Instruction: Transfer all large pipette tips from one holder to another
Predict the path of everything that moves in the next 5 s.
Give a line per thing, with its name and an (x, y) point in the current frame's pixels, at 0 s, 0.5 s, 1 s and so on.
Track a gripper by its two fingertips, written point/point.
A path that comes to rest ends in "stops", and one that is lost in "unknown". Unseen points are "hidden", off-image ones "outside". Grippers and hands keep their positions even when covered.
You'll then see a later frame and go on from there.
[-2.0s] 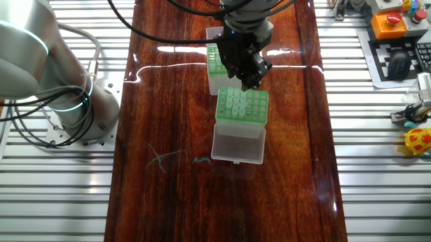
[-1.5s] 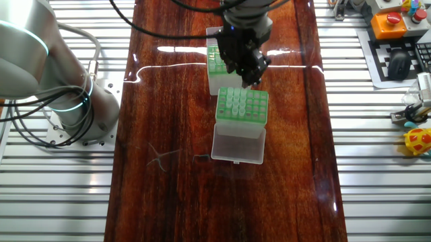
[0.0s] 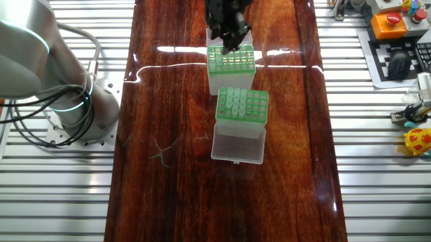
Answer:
clear pipette tip: (219, 61) (219, 61) (219, 61) (219, 62) (219, 62) (220, 63) (220, 60) (221, 55) (223, 49) (225, 43) (227, 48)
gripper: (214, 40)/(223, 52) (211, 45)/(220, 56) (214, 51)/(219, 57) (215, 56)/(220, 61) (215, 53)/(223, 64) (218, 57)/(221, 61) (219, 52)/(221, 54) (220, 39)/(222, 42) (224, 30)/(226, 33) (229, 27)/(231, 30) (229, 28)/(231, 31)

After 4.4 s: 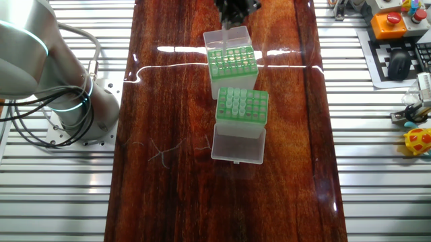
clear pipette tip: (224, 42) (227, 47) (232, 57) (240, 67) (243, 71) (251, 80) (253, 85) (251, 90) (251, 93) (250, 97) (250, 99)
gripper: (226, 23)/(229, 26) (228, 28)/(231, 31) (231, 32)/(233, 35) (247, 46)/(250, 49) (248, 49)/(251, 52) (259, 63)/(262, 66) (255, 69)/(258, 72) (254, 72)/(257, 75) (252, 77)/(256, 81) (245, 62)/(257, 74) (228, 53)/(238, 64)

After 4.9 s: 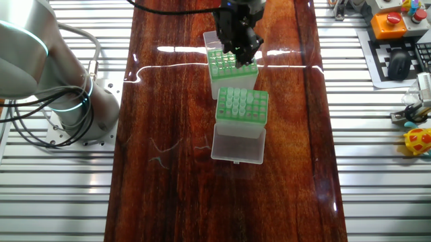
clear pipette tip: (214, 71) (214, 71) (214, 71) (214, 71) (214, 71) (214, 71) (215, 73) (218, 72) (221, 70) (224, 68) (228, 66)
gripper: (228, 53)/(238, 64) (229, 53)/(239, 64) (225, 60)/(231, 68) (224, 62)/(228, 67) (211, 63)/(217, 72) (208, 65)/(216, 76) (211, 69)/(214, 73) (217, 62)/(219, 65) (218, 62)/(220, 65) (222, 56)/(224, 60) (228, 51)/(230, 54)

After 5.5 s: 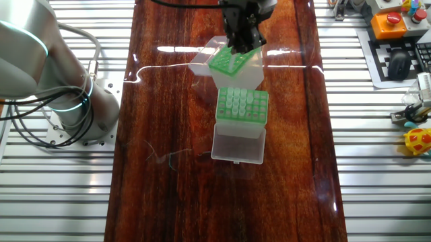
clear pipette tip: (232, 63) (232, 65) (234, 65) (238, 63) (236, 57) (233, 60) (235, 63) (243, 71) (252, 76) (254, 76) (255, 81)
green perforated rack insert: (234, 57) (231, 58) (232, 59) (234, 59) (221, 54) stops
gripper: (232, 47)/(234, 51) (231, 51)/(233, 54) (235, 51)/(237, 55) (240, 45)/(242, 49) (236, 37)/(238, 40) (234, 41)/(236, 45) (235, 43)/(237, 46) (246, 57)/(249, 61) (254, 57)/(257, 61) (256, 57)/(259, 60) (258, 63)/(261, 66)

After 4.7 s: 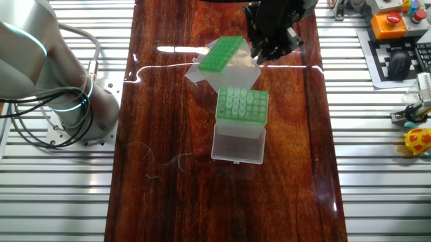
clear pipette tip: (254, 76) (256, 82) (256, 83) (255, 85) (254, 88) (253, 92) stops
gripper: (257, 57)/(260, 60) (260, 65)/(263, 68) (259, 65)/(262, 68) (258, 67)/(261, 70) (256, 72)/(259, 75) (254, 81)/(257, 84) (249, 76)/(263, 89) (253, 81)/(259, 87) stops

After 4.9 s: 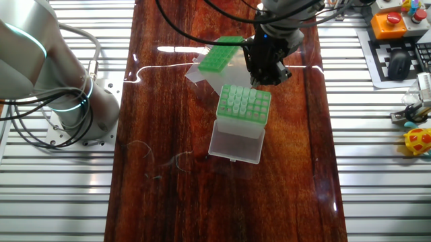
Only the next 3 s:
gripper: (255, 83)/(256, 85) (255, 83)/(257, 85) (256, 84)/(256, 84) (264, 89)/(264, 89) (279, 96)/(279, 96) (278, 101)/(278, 101) (280, 117)/(280, 117)

